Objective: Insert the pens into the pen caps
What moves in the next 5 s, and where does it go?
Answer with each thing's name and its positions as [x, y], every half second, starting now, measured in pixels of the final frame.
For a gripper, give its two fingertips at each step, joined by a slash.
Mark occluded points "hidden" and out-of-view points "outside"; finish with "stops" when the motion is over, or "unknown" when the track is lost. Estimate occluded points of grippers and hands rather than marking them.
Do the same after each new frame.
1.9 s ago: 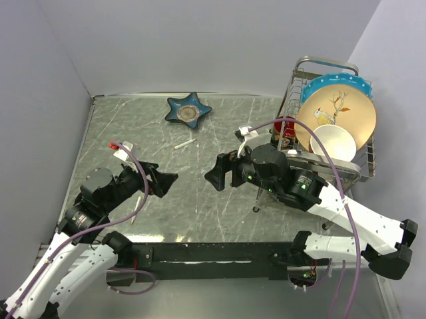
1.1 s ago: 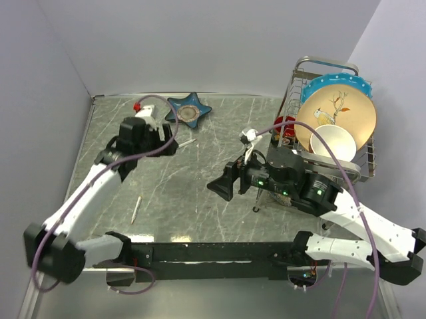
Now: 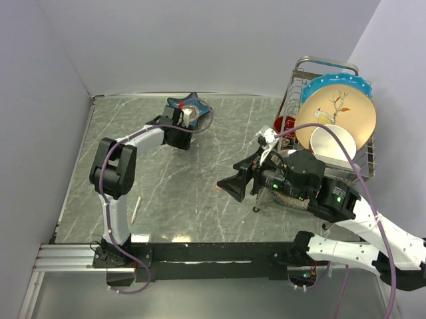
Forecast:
white pen with orange tip: [185, 144] [185, 144] hidden hidden [182, 163] [185, 174] [185, 173] [185, 172] [184, 173] [179, 172] [172, 171]
robot's left gripper: [177, 144]/[189, 147] [176, 143]/[187, 146] [180, 147]/[180, 147] [173, 175]/[173, 175] [178, 169]/[179, 169] [184, 179]/[184, 179] [183, 179]/[184, 179] [183, 178]/[183, 178] [184, 178]/[184, 178] [184, 178]/[188, 182] [186, 181]/[186, 181]
robot's right gripper: [218, 182]/[232, 166] [219, 181]/[234, 166] [223, 177]/[238, 163] [208, 173]/[224, 164] [195, 166]/[210, 163] [184, 158]/[196, 158] [182, 154]/[196, 155] [182, 157]/[192, 157] [183, 159]/[185, 159] [178, 162]/[179, 162] [176, 162]/[180, 162]

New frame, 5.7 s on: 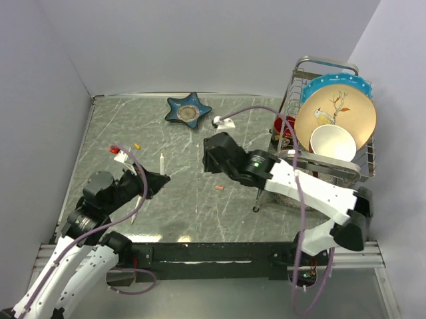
white pen with orange tip: [162, 168] [154, 166] stops
robot's left gripper: [167, 176]/[168, 176] [159, 173]/[159, 173] stops
robot's right gripper: [204, 160]/[212, 159] [213, 179]/[218, 177] [219, 178]/[222, 177] [217, 179]/[220, 178] [218, 184]/[221, 183] [217, 187]/[219, 186] [215, 185]/[220, 184] [217, 180]/[225, 183] [219, 181]/[227, 185] [219, 185]/[226, 189] [218, 187]/[225, 191]

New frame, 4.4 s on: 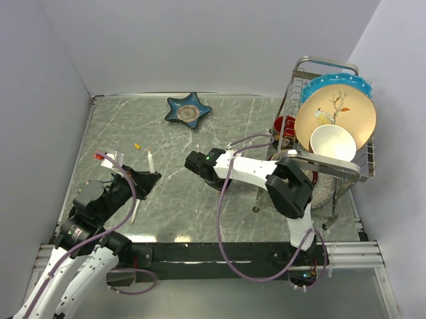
white pen with orange tip: [152, 165] [152, 165] [152, 165] [152, 165] [152, 165] [154, 165] [165, 171] [173, 181] [179, 184] [183, 186] [185, 186]
robot's left gripper: [158, 173]/[159, 173] [158, 173]/[159, 173] [158, 173]/[159, 173] [158, 173]/[159, 173] [158, 173]/[159, 173] [158, 173]/[159, 173] [172, 177]/[172, 177] [178, 188]/[179, 188] [184, 192]/[185, 192] [189, 194]/[190, 194] [191, 195]/[191, 195]
robot's right gripper: [218, 184]/[226, 188] [218, 187]/[225, 191] [218, 188]/[223, 190] [212, 187]/[217, 188] [209, 187]/[216, 187] [211, 187]/[212, 186] [211, 187]/[213, 186] [210, 183]/[211, 182] [206, 171]/[208, 170] [200, 167]/[202, 167] [195, 165]/[197, 165]

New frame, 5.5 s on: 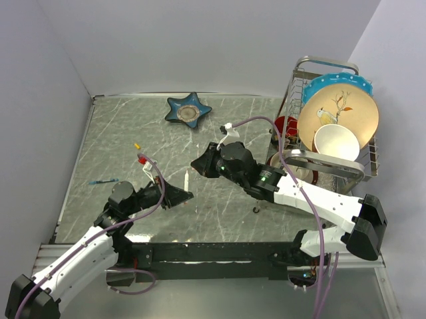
white pen with orange tip: [186, 187] [188, 187] [189, 187] [189, 187] [189, 187] [190, 187] [190, 187] [189, 183] [183, 178] [180, 183] [180, 191]
salmon orange pen cap: hidden [193, 168] [192, 168] [192, 168] [191, 169] [191, 171] [192, 170] [190, 167] [184, 162] [181, 168] [182, 177]
robot's left gripper: [192, 194]/[192, 194] [193, 196]/[193, 196] [194, 196]/[194, 197] [194, 197]/[194, 197] [195, 197]/[195, 197] [195, 197]/[195, 197] [196, 197]/[196, 197] [194, 191]/[194, 191] [191, 189]/[191, 189] [186, 193]/[187, 193] [185, 200]/[185, 201]
robot's right gripper: [193, 163]/[195, 163] [193, 163]/[194, 163] [192, 164]/[194, 164] [192, 162]/[193, 162] [191, 163]/[192, 163] [191, 167]/[192, 167] [192, 171]/[193, 171] [187, 175]/[190, 175] [189, 182]/[196, 179] [191, 179]/[199, 175] [183, 169]/[191, 163]

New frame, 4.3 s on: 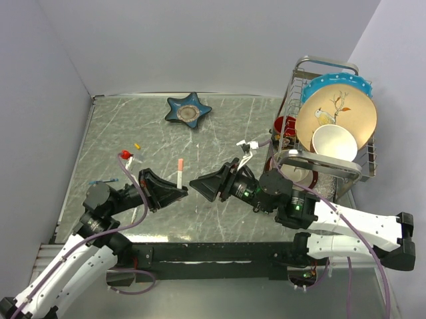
white pen with orange tip: [180, 180] [180, 188] [180, 192] [180, 194] [181, 193] [184, 192] [184, 194] [183, 197] [181, 200] [180, 203] [179, 204]
salmon orange pen cap: [180, 164] [182, 173] [182, 179] [183, 181] [185, 179] [187, 178] [187, 181] [186, 184] [184, 187] [182, 189] [181, 191]
robot's left gripper: [187, 189]/[187, 190] [185, 198]/[186, 199] [185, 202]/[185, 203] [185, 203]/[185, 204] [187, 201]/[188, 202] [189, 199]/[189, 199] [188, 200]/[189, 201] [187, 203]/[187, 204] [185, 206]/[185, 207] [185, 208]/[185, 208] [185, 210]/[185, 211]
robot's right gripper: [190, 181]/[198, 177] [188, 169]/[196, 164] [178, 172]/[186, 167] [180, 175]/[180, 174] [184, 174]/[184, 174] [185, 173]/[185, 172] [184, 178]/[185, 177] [179, 182]/[180, 181] [177, 185]/[178, 184] [176, 187]/[177, 186] [174, 191]/[175, 190]

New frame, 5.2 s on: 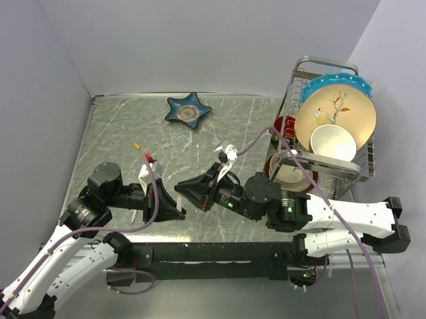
white pen with orange tip: [179, 205] [180, 203] [180, 202] [179, 203] [181, 191] [183, 179] [183, 172] [183, 165] stops
salmon orange pen cap: [180, 191] [181, 190] [180, 189] [180, 190] [182, 177] [183, 165] [183, 159] [183, 153] hidden [181, 158] [181, 158]
robot's left gripper: [185, 211]/[185, 212] [186, 209]/[185, 210] [185, 208]/[185, 209] [184, 211]/[184, 212] [188, 208]/[188, 210] [190, 188]/[190, 189] [186, 169]/[187, 170] [186, 169]/[187, 169] [185, 170]/[186, 170] [176, 173]/[183, 170] [139, 146]/[159, 136]
robot's right gripper: [173, 192]/[174, 191] [174, 191]/[175, 190] [174, 189]/[175, 188] [173, 192]/[173, 191] [183, 187]/[184, 187] [173, 231]/[178, 224] [176, 229]/[189, 211] [187, 224]/[202, 203] [192, 226]/[207, 204] [192, 224]/[208, 203] [166, 214]/[185, 196]

